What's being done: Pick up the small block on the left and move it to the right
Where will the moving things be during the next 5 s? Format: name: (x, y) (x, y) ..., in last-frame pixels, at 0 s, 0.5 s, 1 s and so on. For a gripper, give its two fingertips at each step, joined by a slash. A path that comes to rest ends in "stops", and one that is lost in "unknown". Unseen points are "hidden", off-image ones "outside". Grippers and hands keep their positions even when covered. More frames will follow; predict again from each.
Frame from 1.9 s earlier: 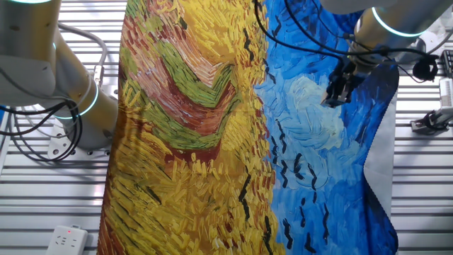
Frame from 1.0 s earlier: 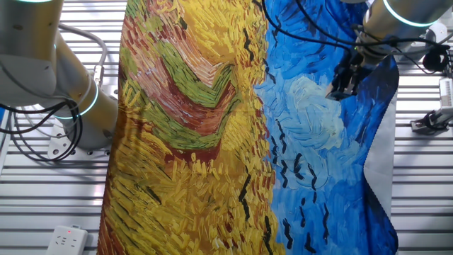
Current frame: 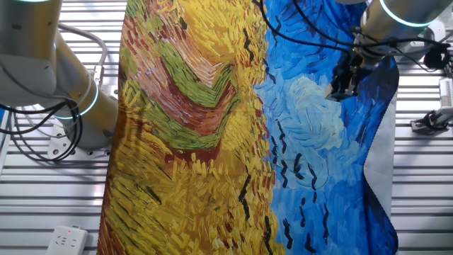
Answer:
small wooden block: (332, 92) (332, 92) (332, 92) (331, 91) (333, 86) (340, 75) (345, 70) (348, 68) (353, 68) stops
gripper: (331, 90)/(331, 99) (331, 90)/(331, 99) (331, 90)/(332, 99) (330, 89)/(331, 98) (330, 84)/(331, 93) (341, 70)/(341, 77) (342, 69)/(342, 77) (346, 67)/(346, 75) (355, 67)/(355, 76) stops

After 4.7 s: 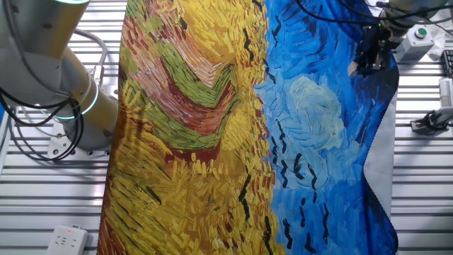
small wooden block: (355, 69) (355, 69) (355, 69) (355, 69) (355, 69) (349, 68) (337, 62) (322, 59) (312, 56) (307, 54) (305, 48)
gripper: (353, 68)/(354, 76) (353, 68)/(354, 76) (353, 68)/(354, 76) (353, 68)/(354, 76) (353, 68)/(354, 76) (349, 68)/(350, 76) (333, 60)/(334, 68) (321, 58)/(321, 66) (312, 56)/(312, 64) (305, 53)/(305, 61) (304, 47)/(304, 55)

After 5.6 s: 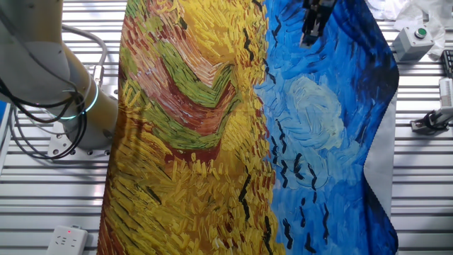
small wooden block: (306, 40) (308, 39) (307, 42) (305, 48) (304, 51) stops
gripper: (306, 40)/(305, 47) (309, 38)/(308, 45) (307, 42)/(306, 49) (305, 47)/(303, 54) (303, 49)/(302, 56) (302, 50)/(301, 57) (302, 51)/(301, 58) (302, 51)/(301, 58) (301, 51)/(300, 59) (303, 47)/(301, 60) (307, 38)/(305, 58)

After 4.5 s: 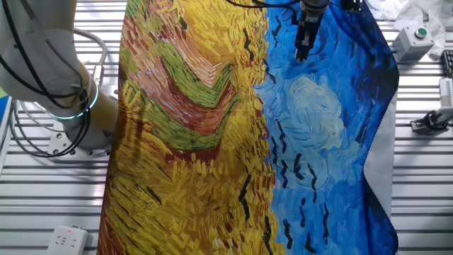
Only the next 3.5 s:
gripper: (303, 47)/(301, 60) (307, 38)/(305, 58) (307, 41)/(305, 54) (307, 47)/(307, 48) stops

